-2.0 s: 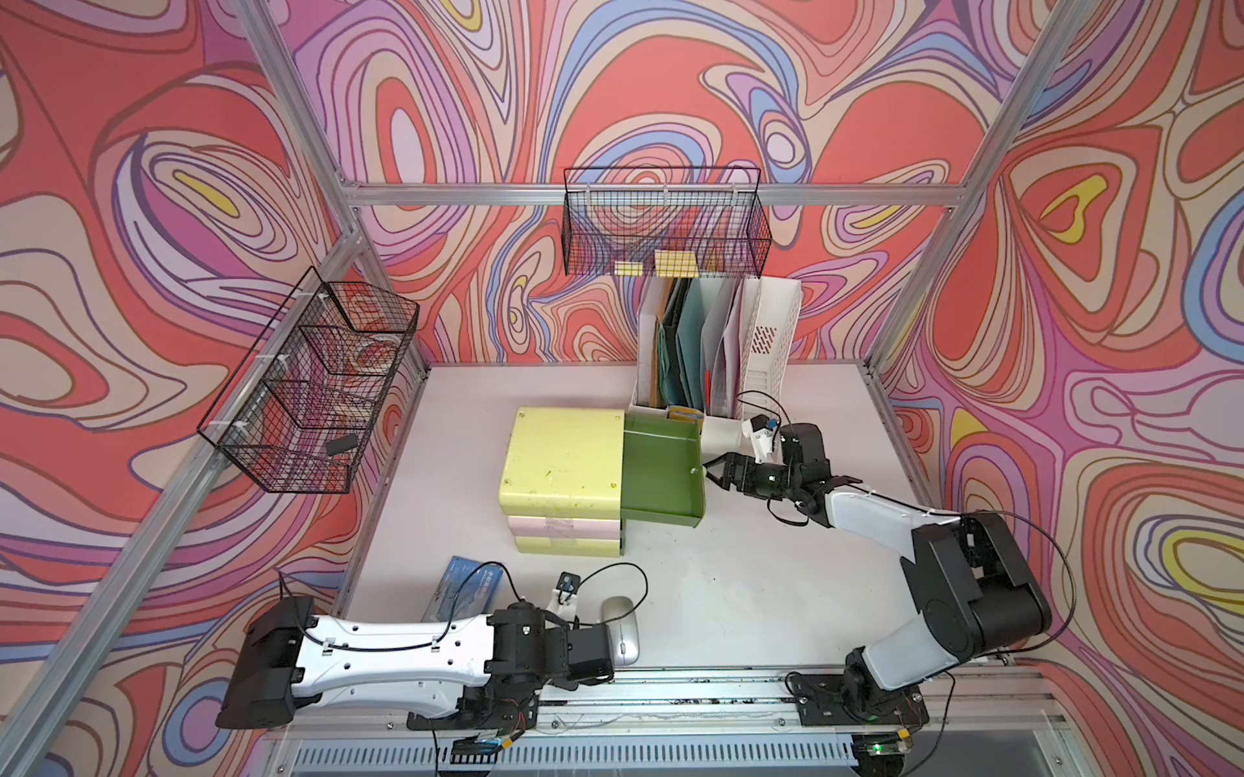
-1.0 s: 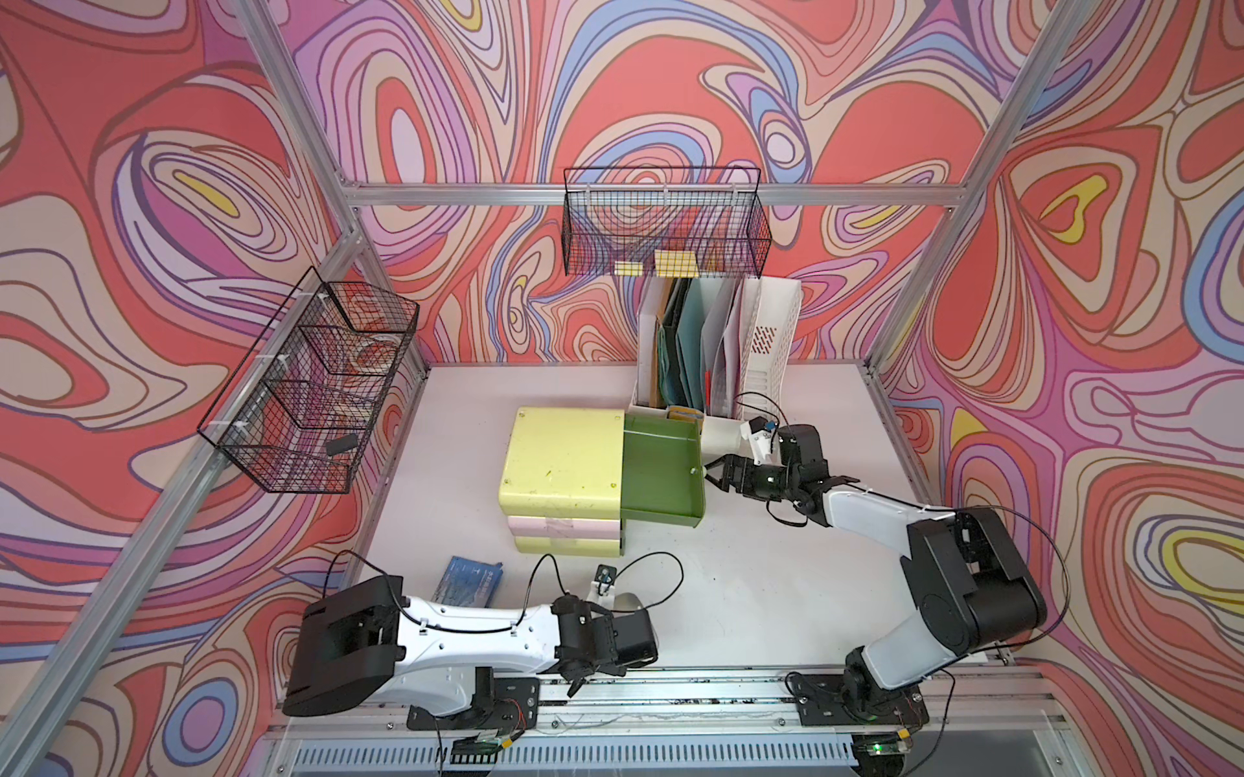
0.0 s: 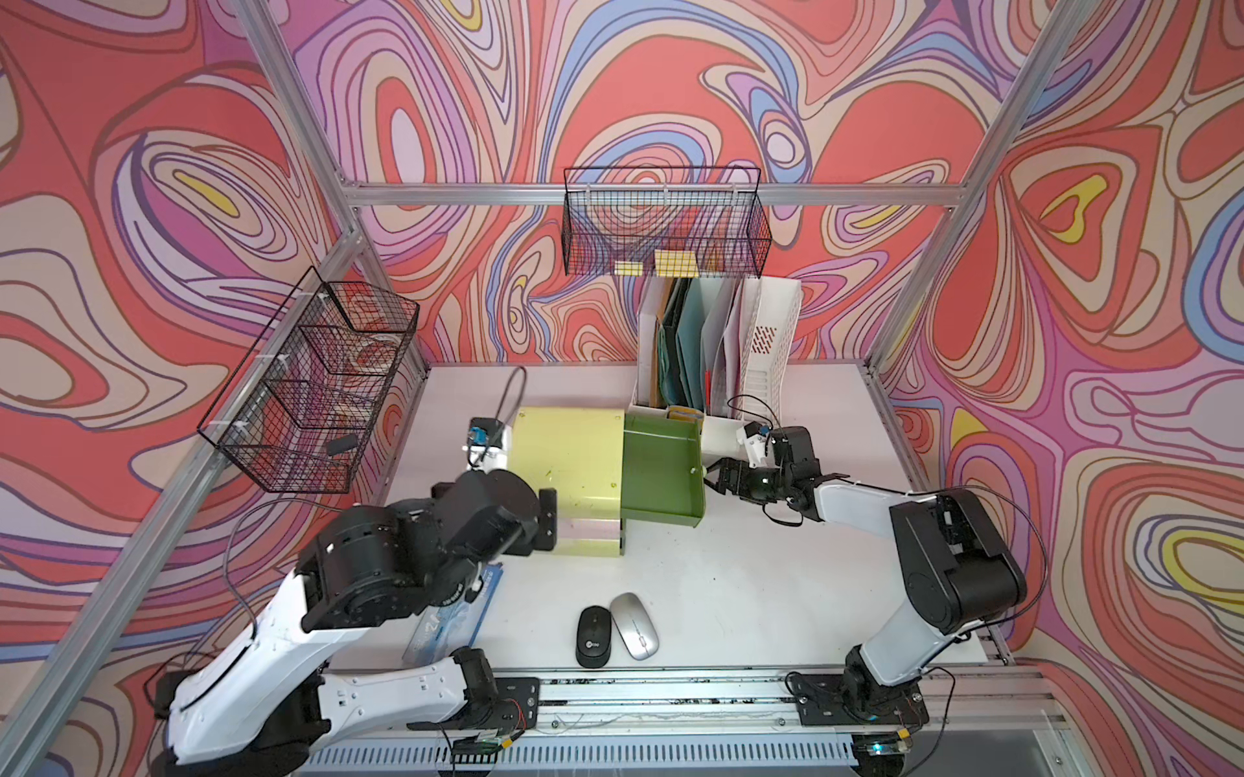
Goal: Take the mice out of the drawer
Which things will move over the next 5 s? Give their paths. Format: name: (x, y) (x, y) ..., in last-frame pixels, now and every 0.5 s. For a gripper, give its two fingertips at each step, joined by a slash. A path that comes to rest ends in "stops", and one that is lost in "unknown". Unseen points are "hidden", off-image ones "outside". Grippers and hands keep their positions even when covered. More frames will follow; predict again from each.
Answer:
green drawer: (661, 468) (661, 468) (625, 465) (590, 464) stops
robot's left gripper: (489, 489)/(558, 495) (490, 435)/(547, 429) (469, 432)/(520, 417) (488, 437)/(533, 419) (495, 437)/(539, 420) (500, 438)/(544, 421) stops
robot's right gripper: (699, 476)/(725, 484) (701, 475)/(727, 483) (674, 465)/(705, 469) (626, 463)/(659, 461) (647, 468)/(658, 476) (633, 477)/(631, 487) (628, 484)/(626, 493) (621, 484)/(619, 493) stops

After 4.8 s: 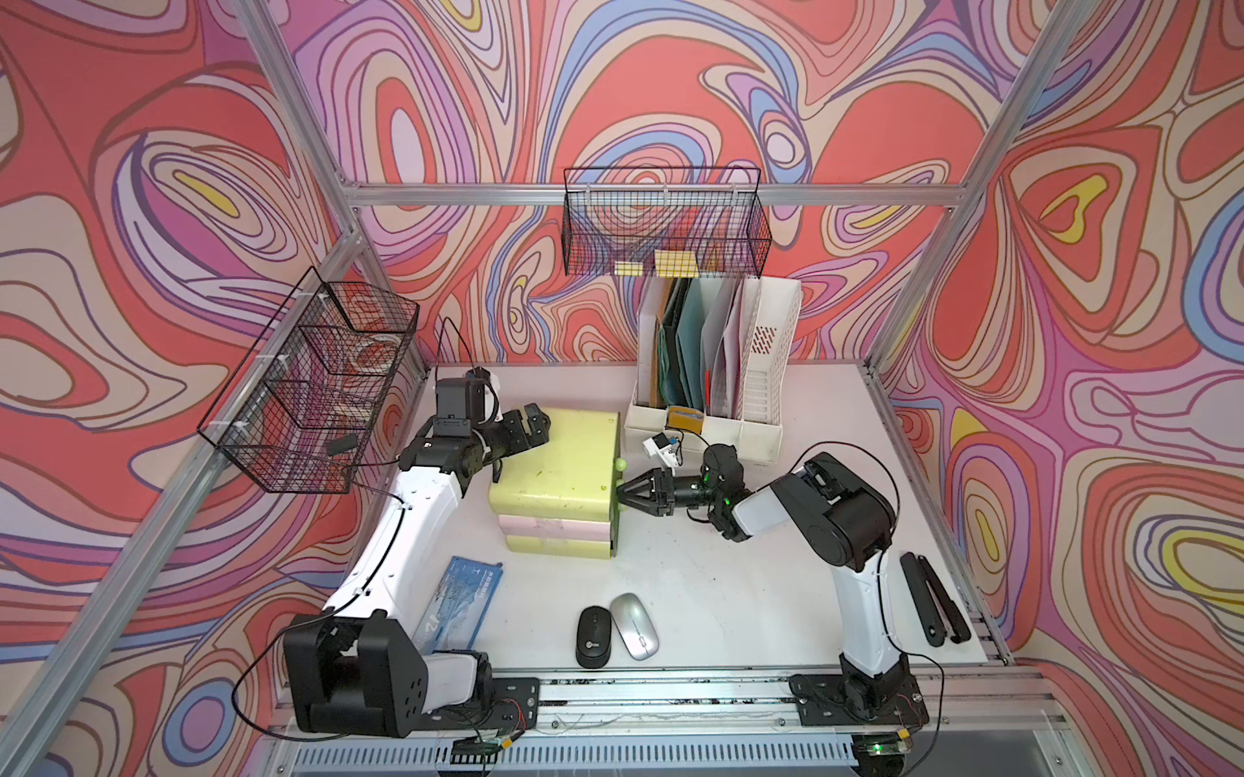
green drawer: (585, 490) (585, 490) (592, 490) (617, 491) (641, 491) (645, 490) (648, 490) (652, 490) (659, 490) stops
green drawer: hidden hidden hidden (610, 511) (634, 511) stops
robot's left gripper: (504, 438)/(548, 422) (506, 438)/(550, 423) (509, 439)/(552, 423) (509, 437)/(554, 422) (498, 442)/(546, 430) (504, 454)/(555, 446) (634, 460)/(685, 476) (656, 461)/(709, 475) (623, 455)/(677, 473) (628, 455)/(682, 474) (642, 466)/(692, 489)
robot's right gripper: (617, 491)/(619, 499) (616, 485)/(618, 491) (616, 484)/(618, 488) (663, 484)/(663, 488) (676, 487)/(677, 491) (671, 477)/(671, 482) (677, 485)/(681, 488) (685, 488)/(689, 491) (700, 491)/(705, 493) stops

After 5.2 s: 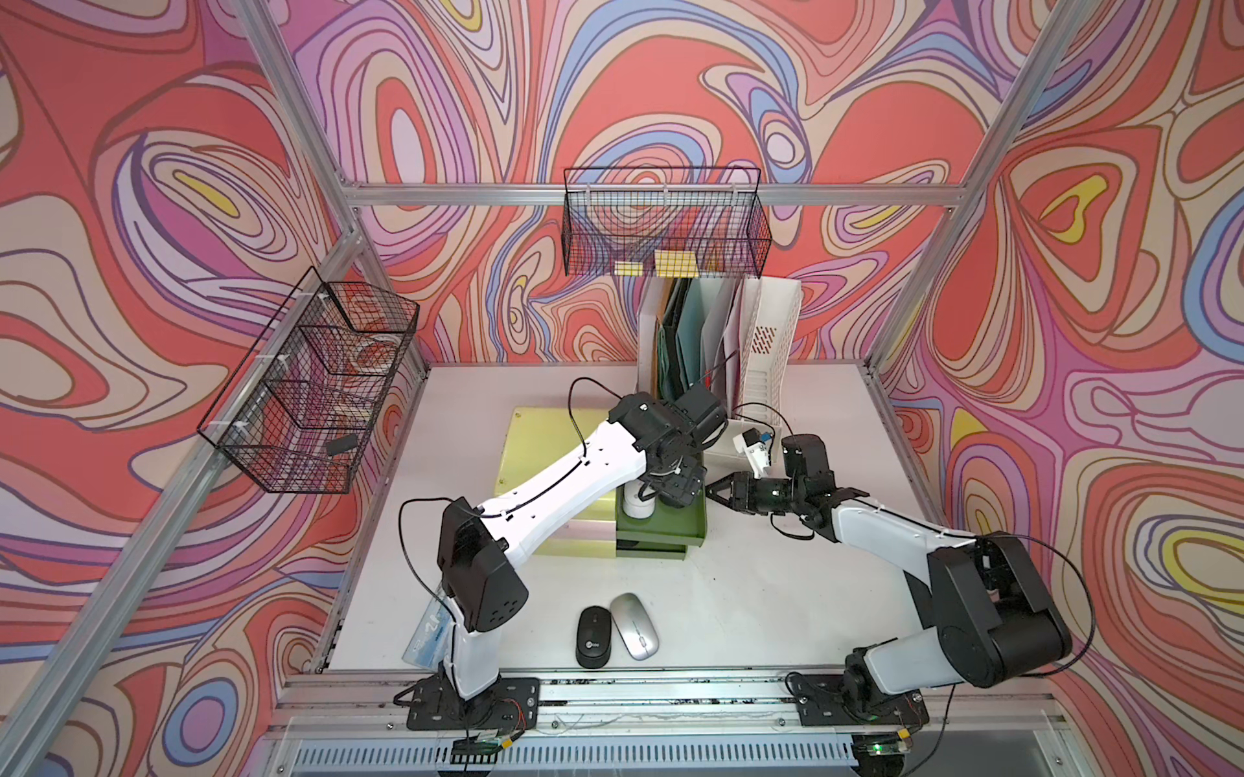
robot's left gripper: (633, 464)/(683, 487) (661, 481)/(709, 498) (659, 486)/(689, 497) (667, 478)/(696, 495) (663, 476)/(693, 495) (664, 475)/(689, 491) (677, 496)/(707, 520) (653, 630)/(684, 650) (658, 644)/(692, 651) (646, 643)/(691, 648) (687, 602)/(741, 621)

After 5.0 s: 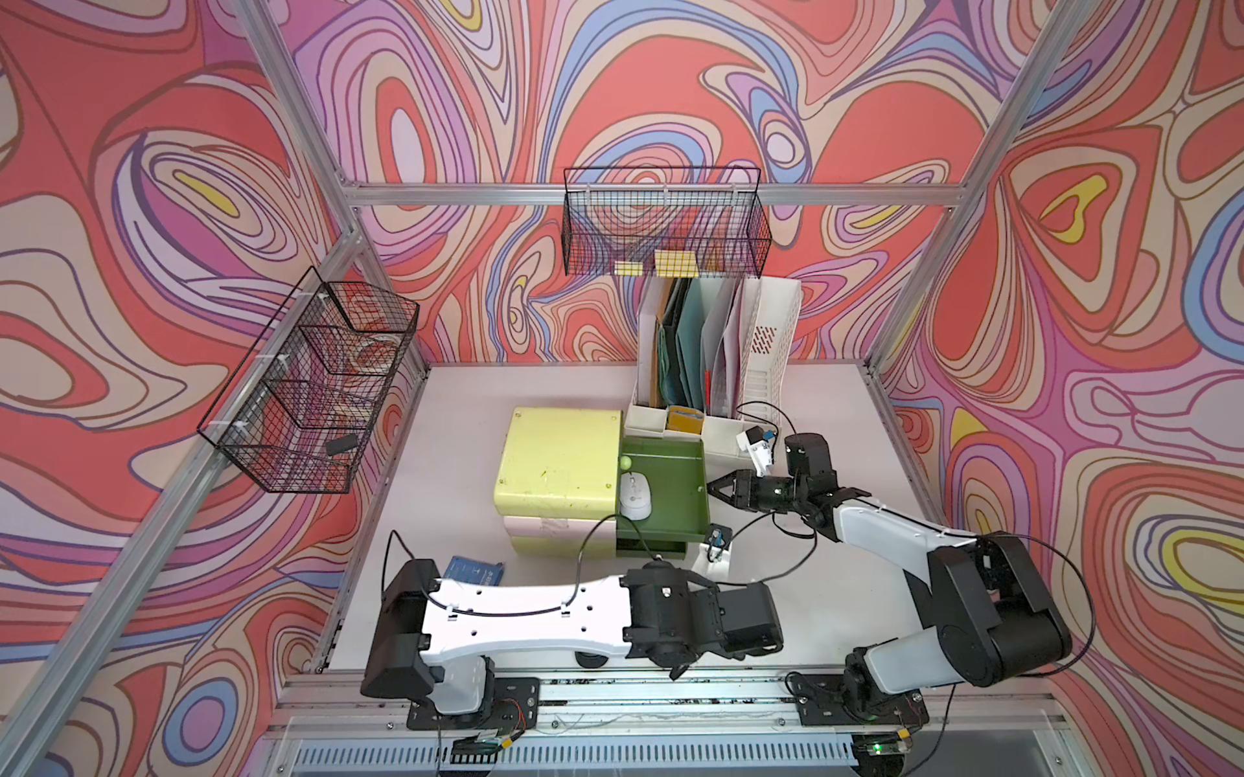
white mouse: (636, 495) hidden hidden hidden hidden hidden hidden hidden hidden hidden (688, 629)
robot's left gripper: (685, 597)/(739, 616) (655, 478)/(701, 485) (651, 485)/(692, 484) (620, 504)/(656, 502) (610, 506)/(646, 502) (634, 499)/(659, 498) (644, 499)/(675, 503) (650, 613)/(683, 628) (701, 651)/(735, 664) (684, 641)/(717, 648) (667, 618)/(724, 630)

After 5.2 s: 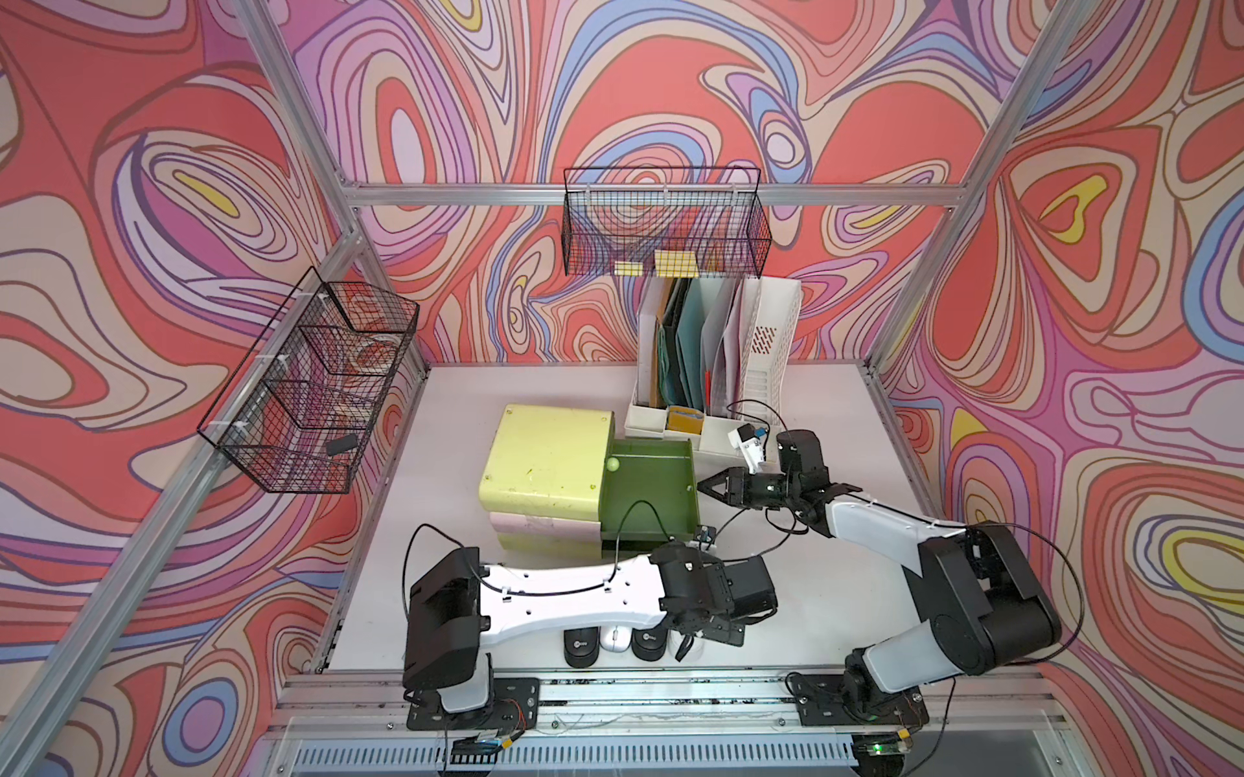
green drawer: (649, 490) (613, 490) (606, 490) (606, 490) (602, 490) (593, 490) (587, 490) (580, 489) (568, 486) stops
robot's left gripper: (669, 606)/(729, 620) (603, 529)/(667, 543) (555, 490)/(618, 500) (644, 508)/(699, 525) (665, 505)/(704, 514) (656, 506)/(695, 512) (647, 506)/(688, 510) (618, 502)/(659, 508) (623, 503)/(664, 514) (624, 523)/(666, 530) (620, 519)/(664, 526)
robot's right gripper: (697, 486)/(704, 488) (651, 474)/(658, 474) (623, 474)/(633, 474) (657, 472)/(680, 471) (674, 498)/(699, 496) (683, 497)/(708, 494) (679, 493)/(703, 490) (678, 502)/(703, 499) (678, 496)/(704, 493) (690, 485)/(717, 483) (693, 494)/(720, 492)

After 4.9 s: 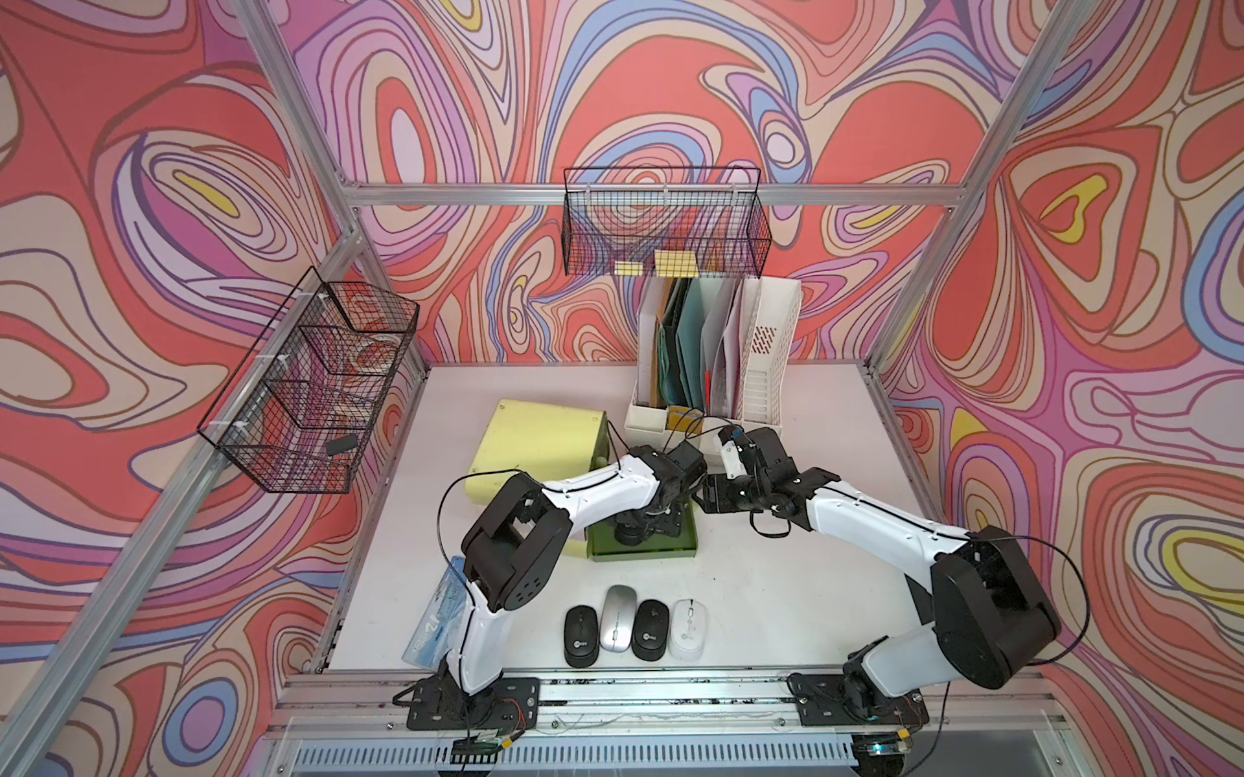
black mouse: (634, 523) (645, 523) (651, 523) hidden hidden hidden (546, 629) stops
robot's left gripper: (620, 519)/(664, 526) (635, 525)/(671, 533) (649, 507)/(678, 515) (606, 451)/(643, 461) (526, 605)/(562, 612) (526, 634)/(560, 635) (520, 626)/(575, 626) (490, 506)/(559, 504) (432, 445)/(494, 431) (470, 435)/(519, 414) (486, 443)/(530, 419)
robot's right gripper: (693, 494)/(720, 492) (694, 497)/(722, 495) (693, 496)/(721, 494) (695, 500)/(722, 498) (699, 499)/(726, 499) (700, 500)/(727, 499) (699, 500)/(726, 499) (699, 501)/(726, 500) (698, 505)/(725, 504) (690, 513)/(715, 512) (686, 518)/(712, 517)

